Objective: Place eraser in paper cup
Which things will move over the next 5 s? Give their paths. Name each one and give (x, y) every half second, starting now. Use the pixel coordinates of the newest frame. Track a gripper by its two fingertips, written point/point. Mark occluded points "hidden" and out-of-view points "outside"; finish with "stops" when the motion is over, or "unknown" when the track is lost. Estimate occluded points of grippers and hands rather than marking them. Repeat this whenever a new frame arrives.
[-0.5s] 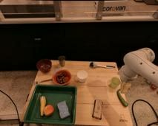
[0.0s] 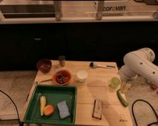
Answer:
robot's right gripper: (123, 91)/(118, 73) (123, 91)/(118, 73) (122, 94)/(116, 76) (122, 97)/(115, 79) (120, 101)/(112, 83) (119, 104)/(108, 86) (117, 107)/(105, 90) (111, 111)/(98, 94) (109, 112)/(97, 96) (108, 113)/(96, 97) (107, 114)/(96, 98)

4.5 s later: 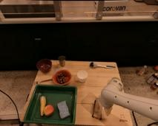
rectangular whiteboard eraser: (98, 109) (97, 108) (97, 108) (97, 107) (97, 106) (97, 105) (97, 104) (97, 103) (97, 102) (97, 102) (97, 101)
robot's right gripper: (108, 113)/(96, 97) (107, 114)/(96, 98) (107, 114)/(95, 99) (107, 114)/(95, 99) (106, 112)/(97, 101) (105, 110)/(99, 103) (103, 105)/(102, 104) (103, 102)/(102, 101) (103, 99)/(102, 98) (103, 98)/(100, 95) (104, 97)/(99, 91)

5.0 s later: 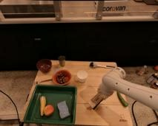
rectangular whiteboard eraser: (97, 101) (96, 98) (95, 94) (94, 91) (92, 88) (91, 85) (90, 82) (89, 79) (88, 76) (87, 73) (86, 69)
robot's right gripper: (104, 97)/(99, 91) (101, 92)/(99, 90) (99, 87)/(97, 85) (98, 82)/(96, 81) (96, 78)/(94, 77) (95, 75)/(93, 73) (94, 72)/(92, 70) (93, 69)/(91, 67) (92, 66)/(90, 64) (91, 65)/(90, 63) (91, 64)/(89, 62)

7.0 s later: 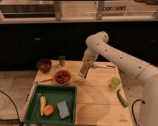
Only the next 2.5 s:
rectangular whiteboard eraser: (84, 69) (83, 70) (82, 71) (82, 72) stops
robot's right gripper: (89, 63)/(87, 62) (86, 64)/(84, 63) (85, 65)/(83, 64) (85, 66)/(83, 66) (86, 67)/(81, 66) (90, 69)/(76, 64)

